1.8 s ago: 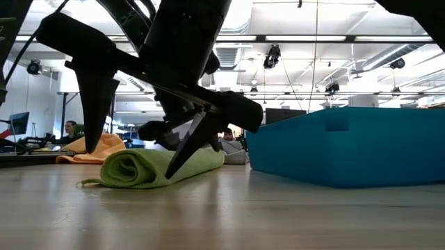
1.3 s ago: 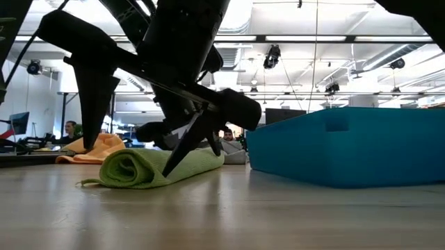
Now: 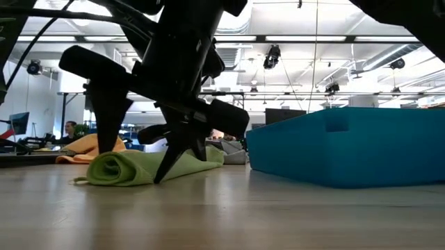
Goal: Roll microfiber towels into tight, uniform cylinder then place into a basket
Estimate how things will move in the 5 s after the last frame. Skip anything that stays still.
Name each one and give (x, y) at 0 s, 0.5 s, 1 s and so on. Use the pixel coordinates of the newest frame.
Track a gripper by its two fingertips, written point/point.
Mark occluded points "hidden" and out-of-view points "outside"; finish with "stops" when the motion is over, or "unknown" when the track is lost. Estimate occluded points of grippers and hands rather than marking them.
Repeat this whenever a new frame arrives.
green microfiber towel: (153, 167) (154, 165) (186, 158) (239, 96) (305, 69) (339, 102) (343, 134) hidden (337, 142) hidden hidden
robot's left gripper: (199, 166)/(201, 166) (200, 165)/(201, 165) (204, 146)/(204, 146) (234, 101)/(234, 100) (283, 89)/(283, 89) (284, 123)/(284, 123) (285, 134)/(286, 133) (279, 139)/(287, 133) (274, 115)/(286, 107) (246, 89)/(256, 83) (178, 93)/(185, 85)
robot's right gripper: (110, 168)/(158, 188) (122, 182)/(128, 185) (186, 168)/(187, 168) (243, 80)/(244, 80) (345, 53)/(346, 53) (374, 103)/(375, 103) (401, 144)/(402, 144) (417, 154)/outside (398, 120)/(432, 120) (309, 115)/(329, 117) (290, 148)/(304, 148)

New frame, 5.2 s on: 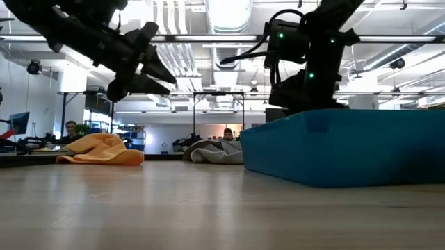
blue plastic basket: (346, 148) (350, 148) (355, 148) (360, 148) (363, 148) (364, 148) (365, 149) (365, 149) (363, 149) (358, 149) (363, 149)
robot's left gripper: (169, 91)/(176, 83) (169, 82)/(173, 73) (162, 43)/(163, 30) (157, 32)/(157, 18) (164, 44)/(164, 31) (179, 49)/(178, 34) (172, 30)/(170, 15) (163, 26)/(160, 10) (163, 44)/(162, 29) (161, 36)/(158, 21) (160, 39)/(158, 24)
robot's right gripper: (296, 151)/(308, 151) (299, 104)/(310, 111) (338, 160)/(346, 159) (337, 127)/(349, 130) (356, 169)/(367, 168) (371, 134)/(382, 133) (383, 140)/(395, 135) (392, 137)/(392, 137) (355, 168)/(357, 168) (339, 124)/(355, 130) (357, 171)/(369, 166)

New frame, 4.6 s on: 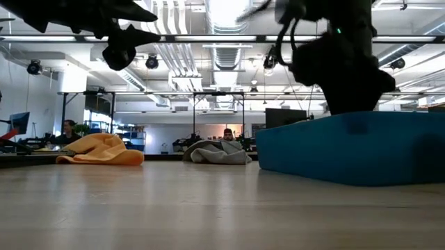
green microfiber towel: (348, 145) (352, 145) (355, 145) (355, 145) (355, 145) (355, 145) (314, 145) hidden hidden hidden hidden
blue plastic basket: (358, 149) (364, 149) (367, 149) (367, 149) (367, 149) (367, 149) (318, 146) (300, 140) (292, 149) (297, 149) (297, 149)
robot's left gripper: (160, 39)/(158, 23) (160, 37)/(157, 21) (170, 41)/(168, 26) (246, 72)/(247, 64) (290, 96)/(287, 95) (303, 125)/(296, 132) (306, 138)/(305, 138) (286, 129)/(285, 129) (265, 144)/(264, 145) stops
robot's right gripper: (341, 130)/(356, 134) (366, 166)/(377, 161) (347, 125)/(355, 129) (341, 132)/(322, 132) (349, 113)/(330, 115) (347, 125)/(327, 128) (346, 141)/(322, 142) (313, 144)/(287, 141) (300, 176)/(275, 170) (320, 175)/(298, 173) (324, 161)/(302, 160)

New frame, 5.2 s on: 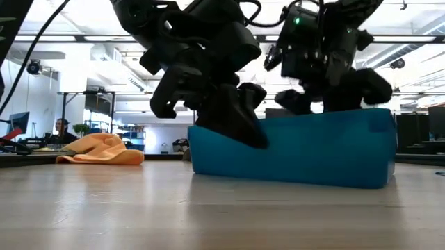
blue plastic basket: (295, 149) (305, 149) (306, 149) (307, 149) (308, 149) (308, 149) (312, 149) (321, 149) (321, 149) (316, 149) (316, 149)
robot's left gripper: (262, 143)/(260, 144) (263, 102)/(256, 98) (218, 35)/(216, 25) (170, 60)/(174, 51) (169, 69)/(175, 62) (172, 78)/(177, 70) (184, 70)/(190, 63) (194, 61)/(199, 55) (191, 60)/(195, 54) (199, 58)/(200, 49) (189, 109)/(194, 107)
robot's right gripper: (317, 145)/(297, 144) (368, 143)/(338, 145) (369, 133)/(338, 137) (303, 110)/(283, 111) (259, 106)/(251, 110) (312, 117)/(317, 122) (317, 142)/(321, 144) (342, 149)/(342, 149) (346, 149)/(346, 149) (304, 106)/(311, 107) (245, 94)/(252, 98)

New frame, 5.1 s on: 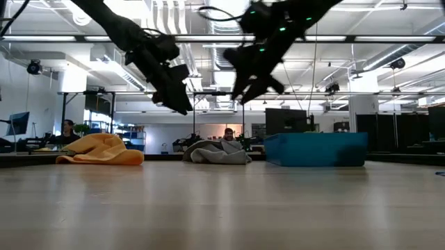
gray microfiber towel: (217, 153) (217, 153) (217, 153) (221, 141) (225, 140) (225, 137) (212, 113) (202, 106) (199, 110) (196, 105) (194, 156)
robot's left gripper: (185, 112)/(190, 110) (179, 103)/(184, 99) (175, 109)/(179, 106) (183, 136)/(183, 140) (195, 140)/(199, 141) (194, 143)/(197, 144) (168, 91)/(168, 91) (130, 47)/(130, 47) (146, 57)/(146, 57) (121, 46)/(121, 46) outside
robot's right gripper: (233, 100)/(241, 104) (219, 140)/(225, 141) (222, 142)/(222, 142) (223, 108)/(223, 108) (223, 111)/(223, 111) (223, 110)/(223, 110) (246, 65)/(246, 65) (277, 32)/(277, 32) (255, 56)/(255, 56) (280, 42)/(280, 42) (400, 142)/(400, 142)

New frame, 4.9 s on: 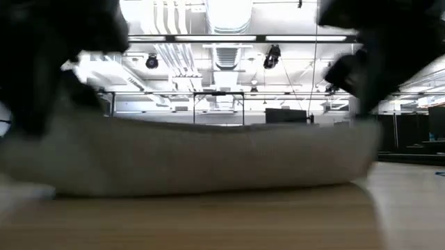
gray microfiber towel: (195, 154) (193, 165) (190, 174) (187, 178) (187, 182) (188, 183) (190, 183) (191, 183) (193, 184) (197, 185) (200, 185)
robot's left gripper: (40, 137)/(40, 137) outside outside (23, 142)/outside outside outside outside outside (5, 195)/outside (11, 197)/outside (15, 198)/outside
robot's right gripper: (361, 117)/(361, 117) (379, 153)/(379, 153) (371, 178)/(371, 178) (368, 174)/(354, 173) (376, 174)/(360, 174) (374, 175)/(374, 175) (388, 177)/(388, 177) (398, 178)/(396, 178) (390, 133)/(362, 134) (426, 201)/(405, 195) outside/(425, 195)

